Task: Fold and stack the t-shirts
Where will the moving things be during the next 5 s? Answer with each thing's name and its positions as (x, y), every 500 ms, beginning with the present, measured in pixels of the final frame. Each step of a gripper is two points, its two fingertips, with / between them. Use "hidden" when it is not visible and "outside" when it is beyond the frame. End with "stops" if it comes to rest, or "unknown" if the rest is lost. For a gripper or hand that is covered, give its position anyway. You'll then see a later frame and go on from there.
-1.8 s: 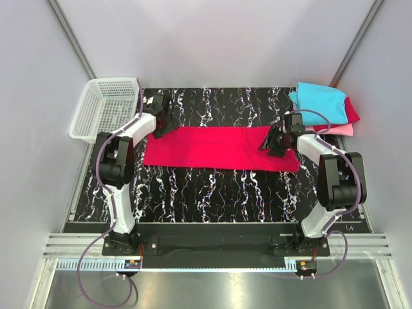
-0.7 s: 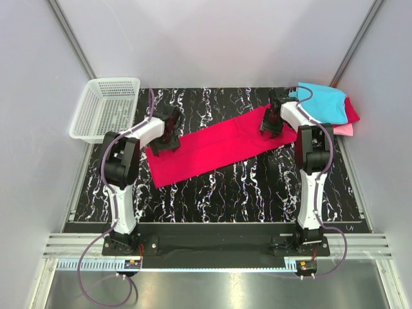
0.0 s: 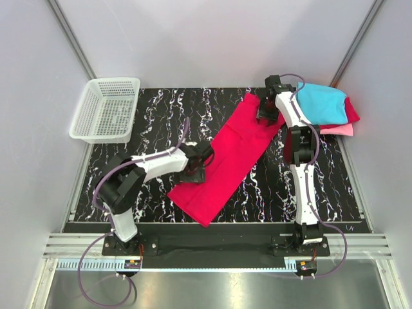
red t-shirt: (229, 159) (233, 165) (234, 165) (234, 165) (233, 165) (231, 165) (227, 165) (221, 166) stops
robot's left gripper: (181, 185)/(197, 184) (194, 196)/(210, 198) (197, 159)/(215, 160) (215, 137)/(229, 135) (232, 134)/(244, 130) (232, 130)/(244, 125) (224, 131)/(237, 127) (200, 130)/(214, 124) (195, 128)/(209, 122) (179, 133)/(193, 125) (180, 190)/(192, 182)
robot's right gripper: (259, 123)/(267, 125) (255, 122)/(264, 124) (259, 114)/(269, 116) (246, 171)/(255, 173) (231, 189)/(239, 191) (218, 194)/(225, 195) (218, 193)/(226, 195) (229, 197)/(237, 199) (231, 197)/(240, 199) (239, 198)/(251, 201) (244, 207)/(256, 211)

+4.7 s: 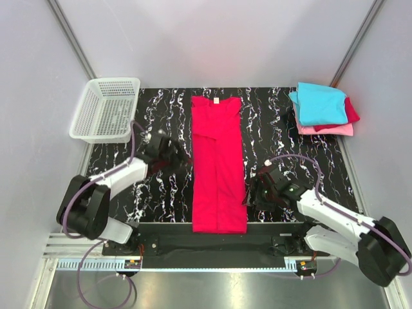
red t-shirt: (218, 166) (218, 166) (218, 166) (218, 166) (218, 166) (218, 166) (218, 166) (218, 164) (218, 160) (218, 151) (218, 141)
robot's left gripper: (179, 170)/(192, 161) (181, 200)/(194, 193) (190, 220)/(196, 216) (194, 228)/(197, 226) (192, 230)/(198, 226) (190, 228)/(199, 223) (195, 225)/(197, 224) (197, 223)/(197, 223) (195, 216)/(195, 216) (198, 189)/(198, 189) (197, 154)/(197, 154)
robot's right gripper: (243, 204)/(255, 207) (243, 209)/(254, 214) (242, 210)/(251, 215) (242, 218)/(250, 222) (239, 229)/(248, 231) (238, 227)/(247, 230) (241, 227)/(242, 227) (242, 227)/(242, 227) (239, 215)/(239, 215) (239, 191)/(239, 191) (244, 154)/(244, 154)

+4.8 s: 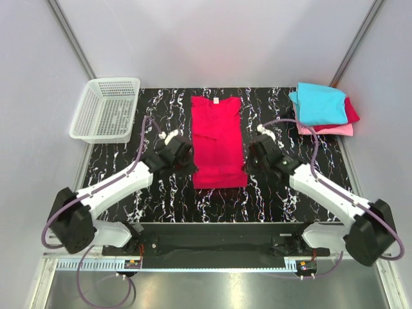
red t-shirt: (218, 144) (218, 138) (217, 134) stops
robot's left gripper: (197, 170)/(197, 170) (198, 145)/(198, 145) (195, 131)/(196, 130) (197, 115)/(198, 109) (200, 119)/(202, 113) (186, 137)/(195, 132) (188, 143)/(194, 140) (193, 135)/(201, 132) (198, 135)/(198, 135) (197, 130)/(197, 130) (200, 116)/(205, 115)
robot's right gripper: (244, 169)/(244, 169) (238, 141)/(238, 141) (236, 126)/(240, 127) (235, 133)/(239, 134) (235, 136)/(238, 136) (234, 141)/(237, 142) stops

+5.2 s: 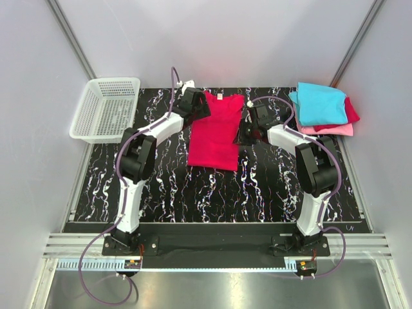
red t-shirt: (216, 131) (216, 131) (216, 131) (216, 132) (216, 132) (216, 133) (214, 137) (219, 159) (219, 163) (221, 156) (223, 149)
robot's left gripper: (194, 115)/(207, 111) (184, 123)/(198, 119) (188, 159)/(201, 154) (186, 166)/(199, 160) (187, 166)/(195, 162) (191, 165)/(191, 165) (187, 170)/(187, 170) (186, 195)/(186, 195) (185, 189)/(185, 189) (188, 158)/(188, 158) (199, 129)/(199, 129)
robot's right gripper: (234, 143)/(236, 143) (234, 149)/(245, 151) (235, 166)/(245, 169) (233, 167)/(241, 169) (232, 166)/(239, 168) (236, 170)/(236, 170) (238, 171)/(238, 171) (238, 200)/(238, 200) (247, 198)/(247, 198) (252, 171)/(252, 171) (258, 138)/(258, 138)

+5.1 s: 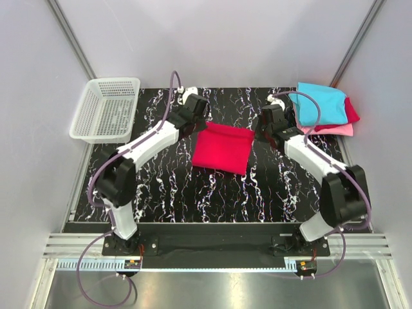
red t-shirt: (223, 148) (223, 140) (225, 138) (225, 139) (224, 142) (220, 148) (215, 153) stops
robot's left gripper: (200, 125)/(200, 125) (199, 121)/(201, 120) (182, 125)/(199, 121) (205, 132)/(220, 130) (200, 149)/(215, 147) (194, 154)/(209, 153) (180, 156)/(197, 154) (176, 153)/(194, 151) (173, 154)/(192, 152) (172, 153)/(191, 150) (170, 152)/(189, 149)
robot's right gripper: (257, 134)/(257, 134) (253, 125)/(253, 125) (255, 119)/(262, 121) (241, 138)/(243, 139) (238, 155)/(240, 155) (243, 161)/(245, 161) (248, 149)/(261, 152) (246, 163)/(261, 169) (233, 151)/(243, 157) (230, 151)/(237, 155) (232, 155)/(232, 155)

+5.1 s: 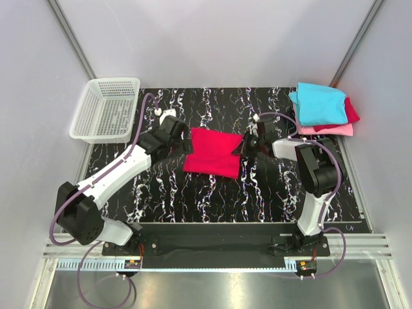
red t-shirt: (215, 153) (239, 129) (268, 102) (288, 101) (307, 101) (324, 101) stops
robot's left gripper: (170, 152)/(189, 149) (170, 152)/(190, 149) (171, 153)/(191, 150) (173, 154)/(192, 151) (173, 154)/(192, 152) (174, 158)/(193, 155) stops
robot's right gripper: (234, 153)/(234, 153) (246, 120)/(246, 120) (281, 92)/(281, 92) (319, 91)/(319, 91) (344, 95)/(344, 95) (345, 106)/(348, 107) (339, 99)/(352, 107) (306, 92)/(326, 99) (268, 137)/(287, 141) (242, 152)/(261, 154) (236, 157)/(254, 158)

